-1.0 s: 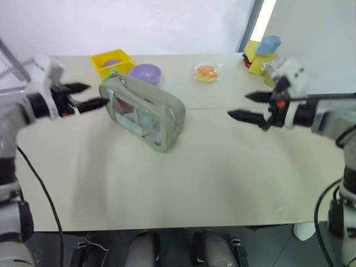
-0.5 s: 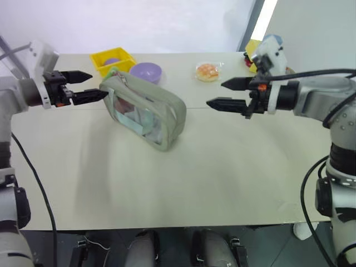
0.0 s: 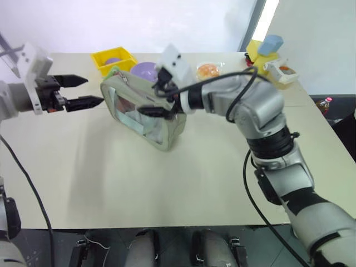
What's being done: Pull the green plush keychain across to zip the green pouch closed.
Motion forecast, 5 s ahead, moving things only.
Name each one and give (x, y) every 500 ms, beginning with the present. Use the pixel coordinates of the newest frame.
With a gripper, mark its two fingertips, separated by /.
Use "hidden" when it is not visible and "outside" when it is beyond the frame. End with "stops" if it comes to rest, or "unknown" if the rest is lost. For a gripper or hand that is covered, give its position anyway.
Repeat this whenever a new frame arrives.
green zippered pouch: (143, 112) (139, 116) (145, 132) (145, 133) (147, 135) (146, 135) (145, 136) (146, 136) (145, 137) (147, 137) (149, 137)
green plush ring keychain: (112, 75) (102, 89) (97, 117) (96, 116) (99, 117) (109, 90) (132, 105) (141, 113) (138, 113) (140, 112) (146, 109)
left gripper: (88, 81)/(105, 100) (89, 87)/(106, 106) (82, 86)/(100, 104) (62, 87)/(81, 104) (89, 109)/(102, 125) (105, 79)/(107, 85) (106, 87)/(111, 99) (77, 84)/(89, 108) (103, 127)/(110, 143) (108, 132)/(109, 135) (109, 132)/(111, 135)
right gripper: (152, 87)/(136, 110) (156, 108)/(151, 117) (169, 122)/(167, 133) (184, 118)/(185, 141) (176, 131)/(175, 137) (174, 130)/(173, 136) (174, 128)/(173, 134) (175, 127)/(174, 132) (170, 118)/(169, 128) (160, 99)/(159, 118) (146, 97)/(146, 110)

